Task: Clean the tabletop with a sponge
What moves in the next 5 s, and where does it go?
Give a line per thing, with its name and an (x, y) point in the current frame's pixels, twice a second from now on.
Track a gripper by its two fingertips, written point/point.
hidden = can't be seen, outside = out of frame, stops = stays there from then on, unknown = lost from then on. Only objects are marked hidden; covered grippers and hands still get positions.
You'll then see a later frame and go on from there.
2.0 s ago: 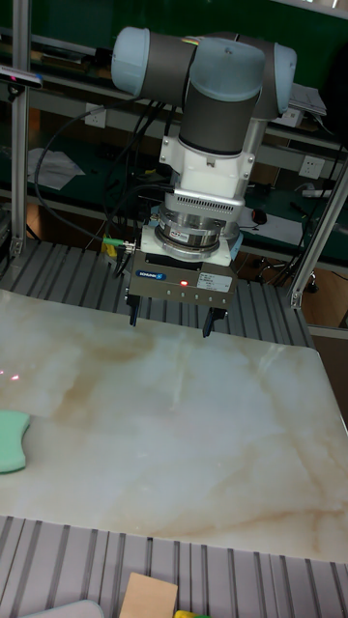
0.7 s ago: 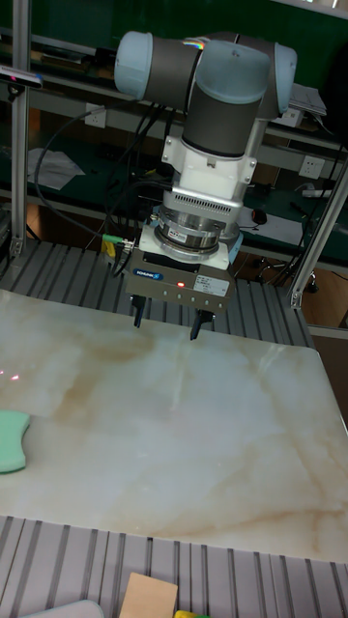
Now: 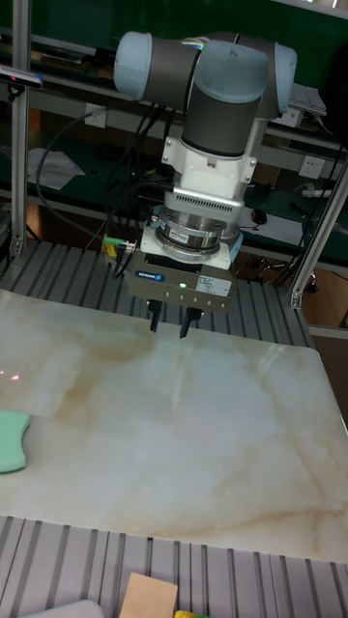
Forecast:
black two-finger gripper: (154, 332)/(182, 337) (164, 335)/(170, 336) (164, 335)/(171, 337) (165, 336)/(171, 337) (165, 334)/(172, 335) (166, 332)/(172, 333) (166, 330)/(172, 331) (166, 329)/(173, 330) (166, 328)/(173, 329) (170, 332)/(176, 333) (178, 343)/(184, 343)

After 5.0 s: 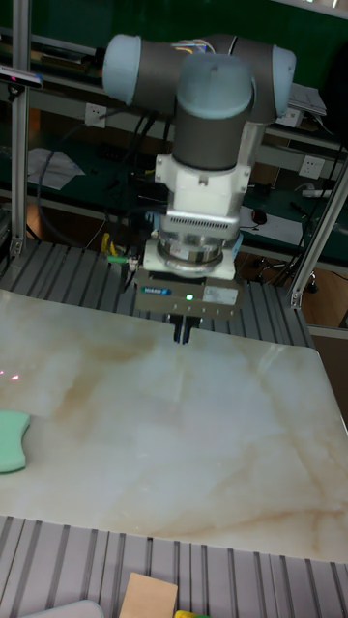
black two-finger gripper: (178, 343)/(184, 343) (140, 369)/(147, 370) (102, 395)/(110, 396) (77, 413)/(85, 413) (70, 417)/(79, 417) (64, 420)/(72, 421) (67, 427)/(75, 427) (72, 431)/(80, 431) (73, 432)/(81, 432) (70, 433)/(77, 433) (60, 434)/(67, 435)

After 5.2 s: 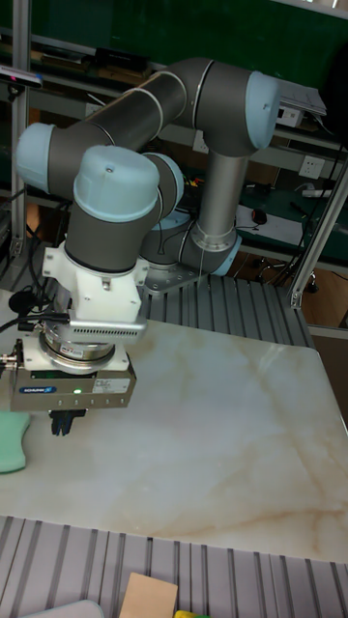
black two-finger gripper: (56, 435)/(64, 435) (38, 446)/(46, 445) (15, 459)/(24, 459) (4, 459)/(10, 458) (1, 448)/(2, 448) (0, 449)/(2, 449) (0, 452)/(4, 452) (0, 456)/(6, 456) (0, 450)/(7, 450) (1, 444)/(8, 444) (1, 440)/(8, 440)

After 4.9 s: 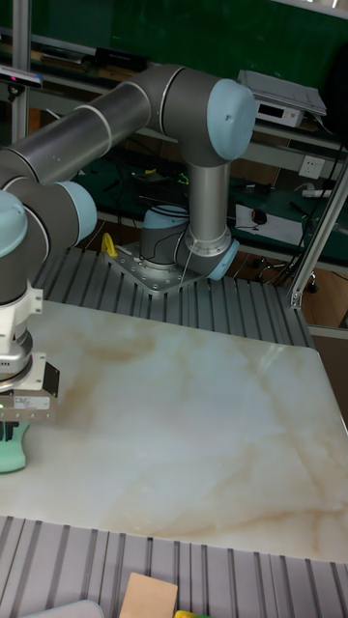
black two-finger gripper: (1, 440)/(8, 440) (7, 440)/(14, 439) (14, 439)/(21, 439) (18, 439)/(25, 439) (8, 441)/(14, 441) (0, 443)/(5, 443) (0, 443)/(7, 442) (0, 443)/(9, 442) (0, 442)/(14, 441) (0, 442)/(22, 440) (0, 442)/(25, 441)

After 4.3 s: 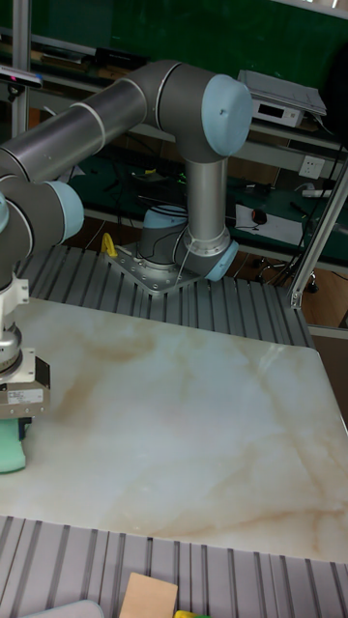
black two-finger gripper: (0, 442)/(21, 440) (0, 442)/(24, 441) (0, 442)/(27, 442) (0, 443)/(29, 443) (0, 445)/(30, 445) (0, 444)/(30, 445) (0, 443)/(31, 444) (0, 443)/(29, 444) (0, 444)/(27, 444) (0, 444)/(25, 444) (0, 443)/(21, 444)

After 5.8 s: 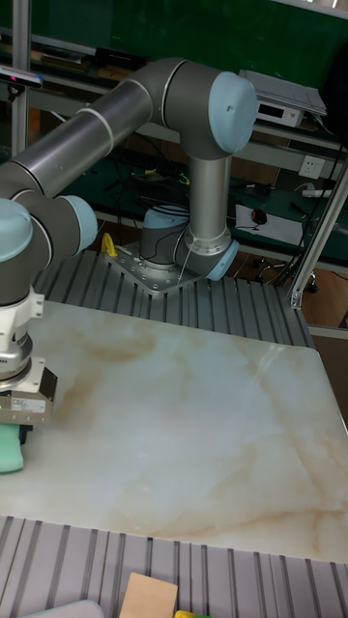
green sponge: (5, 441) (6, 440) (8, 439) (10, 437) (15, 436) (22, 435) (21, 445) (21, 455) (21, 460) (22, 463) (23, 466)
black two-finger gripper: (0, 441)/(21, 444) (0, 440)/(23, 442) (0, 438)/(26, 440) (0, 437)/(29, 438) (0, 436)/(35, 437) (1, 434)/(43, 436) (0, 444)/(43, 445) (0, 453)/(43, 455) (0, 458)/(43, 459) (0, 461)/(44, 462) (0, 464)/(45, 464)

